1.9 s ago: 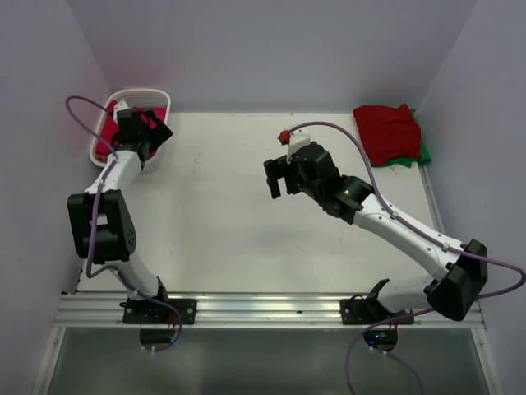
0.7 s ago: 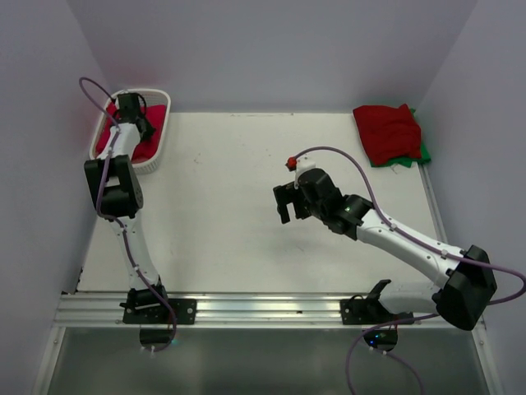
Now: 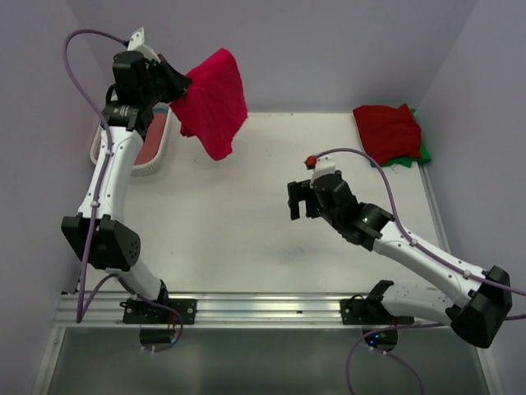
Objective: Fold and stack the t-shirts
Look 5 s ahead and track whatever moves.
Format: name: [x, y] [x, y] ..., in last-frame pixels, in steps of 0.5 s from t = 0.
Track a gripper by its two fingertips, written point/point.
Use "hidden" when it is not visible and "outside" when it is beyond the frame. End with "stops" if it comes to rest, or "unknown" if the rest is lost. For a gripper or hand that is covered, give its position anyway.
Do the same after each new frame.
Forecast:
crimson t-shirt: [212, 103] [219, 135] [250, 159] [229, 162] [242, 196] [242, 196] [242, 196] [242, 196] [257, 207] [269, 216] [274, 220]
robot's left gripper: [190, 80]/[190, 80] [214, 118]/[214, 118] [252, 130]/[252, 130] [220, 124]/[220, 124] [244, 208]/[271, 211] [190, 178]/[218, 170] [181, 200]/[209, 190] [181, 204]/[208, 195] [185, 211]/[212, 203] [206, 217]/[232, 213] [233, 204]/[255, 205]
robot's right gripper: [289, 202]/[318, 193] [307, 195]/[338, 191] [313, 195]/[344, 192] [317, 197]/[348, 194] [315, 200]/[347, 197] [276, 202]/[302, 192] [231, 195]/[243, 187] [236, 196]/[236, 196] [255, 188]/[255, 188] [304, 214]/[304, 214] [305, 226]/[325, 230]

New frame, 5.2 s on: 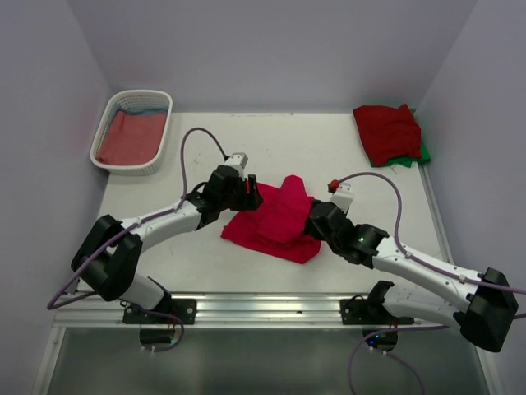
crimson t-shirt: [274, 221] [274, 221] [273, 221] [265, 225] [254, 232] [251, 234] [257, 233] [271, 233] stops
robot's left gripper: [245, 199]/[262, 200] [250, 211]/[261, 212] [251, 220]/[251, 220] [247, 211]/[247, 211] [238, 204]/[238, 204] [236, 205]/[236, 205] [230, 204]/[230, 204] [223, 202]/[223, 202] [223, 202]/[223, 202] [222, 202]/[222, 202] [217, 203]/[217, 203]
robot's right gripper: [306, 221]/[321, 223] [312, 216]/[321, 218] [310, 217]/[316, 218] [282, 202]/[286, 202] [254, 215]/[269, 211] [253, 220]/[253, 220] [295, 203]/[295, 203] [327, 202]/[358, 207] [282, 210]/[302, 208] [281, 213]/[281, 212] [353, 195]/[355, 196]

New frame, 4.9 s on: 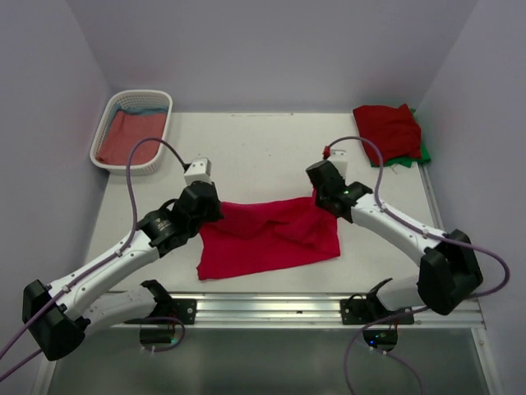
crimson t-shirt: [268, 236] [271, 235] [271, 235] [271, 235] [268, 231] [274, 232] [296, 236] [296, 236] [296, 236] [296, 236] [271, 230]
robot's left gripper: [219, 202]/[219, 202] [208, 200]/[208, 200] [208, 200]/[208, 200] [205, 201]/[205, 201] [189, 191]/[189, 191] [163, 178]/[163, 178] [203, 191]/[203, 191] [249, 205]/[253, 206] [249, 214]/[259, 215] [254, 223]/[254, 223] [201, 161]/[201, 161]
robot's right gripper: [326, 197]/[326, 197] [347, 200]/[375, 206] [313, 209]/[331, 210] [322, 212]/[322, 212] [340, 187]/[340, 187] [354, 186]/[354, 186] [318, 188]/[340, 190] [321, 183]/[346, 186] [322, 187]/[347, 189] [325, 189]/[347, 191] [333, 198]/[362, 203]

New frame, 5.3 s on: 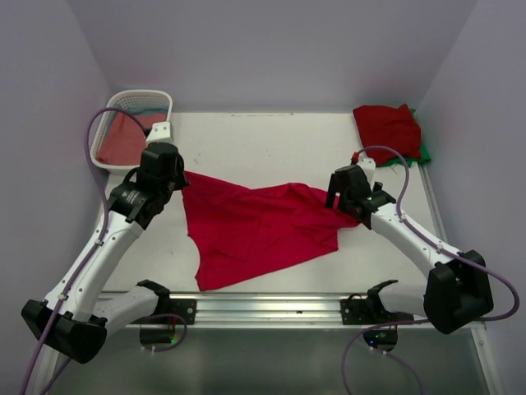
crimson t-shirt: [256, 226] [251, 228] [250, 228] [250, 228] [250, 228] [245, 227] stops
robot's left gripper: [178, 171]/[178, 171] [174, 172]/[174, 172] [179, 172]/[179, 172] [178, 173]/[178, 173] [177, 173]/[177, 173] [167, 172]/[167, 172] [162, 168]/[162, 168] stops
robot's right gripper: [334, 201]/[362, 206] [321, 220]/[338, 223] [292, 208]/[309, 208] [290, 221]/[299, 221] [299, 226]/[299, 226] [332, 204]/[332, 204] [356, 224]/[382, 229] [336, 214]/[350, 215] [324, 208]/[333, 210] [320, 214]/[330, 216] [324, 209]/[324, 209]

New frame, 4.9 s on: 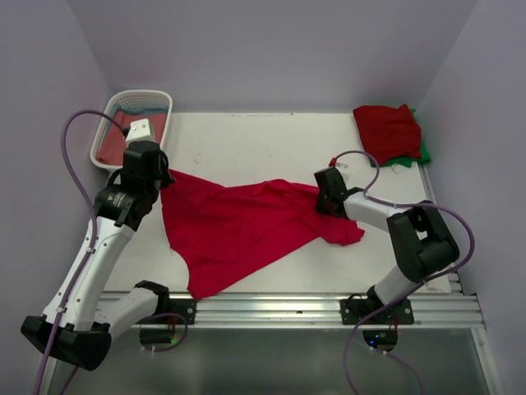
crimson t-shirt: [247, 224] [248, 225] [248, 225] [266, 201] [271, 207] [273, 233] [264, 205] [260, 225] [262, 255] [263, 241] [266, 223]
robot's left gripper: [162, 169]/[162, 169] [161, 169]/[161, 169] [162, 168]/[162, 168] [159, 141]/[159, 141] [89, 158]/[89, 158] [161, 103]/[161, 103] [154, 125]/[154, 125] [75, 225]/[75, 225] [169, 130]/[169, 130] [187, 157]/[187, 157] [193, 123]/[193, 123]
robot's right gripper: [322, 208]/[322, 208] [330, 193]/[330, 193] [333, 194]/[333, 194] [371, 139]/[371, 139] [470, 165]/[470, 165] [387, 123]/[387, 123] [369, 149]/[369, 149] [491, 203]/[491, 203] [351, 165]/[351, 165] [337, 168]/[337, 168] [352, 144]/[352, 144]

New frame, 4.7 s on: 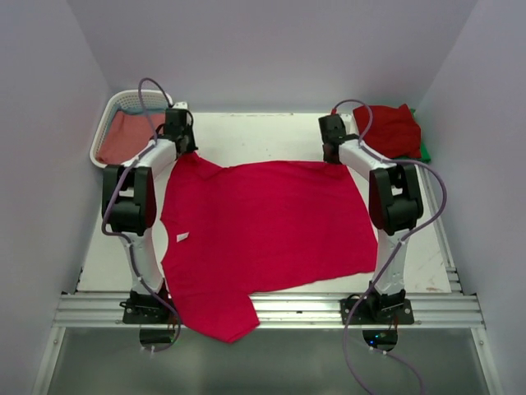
crimson t-shirt: [263, 235] [267, 216] [270, 201] [271, 197] stops
robot's left gripper: [190, 148]/[190, 148] [197, 113]/[197, 113] [182, 105]/[207, 102] [202, 180]/[227, 177] [213, 257]/[237, 263] [200, 293]/[220, 302] [206, 285]/[224, 293] [207, 289]/[222, 295] [208, 293]/[222, 300] [206, 290]/[223, 298] [210, 286]/[226, 293]
robot's right gripper: [338, 160]/[338, 160] [362, 132]/[364, 133] [339, 129]/[365, 135] [336, 168]/[364, 174] [332, 187]/[360, 192] [330, 191]/[357, 196] [330, 192]/[358, 196] [331, 194]/[359, 198] stops

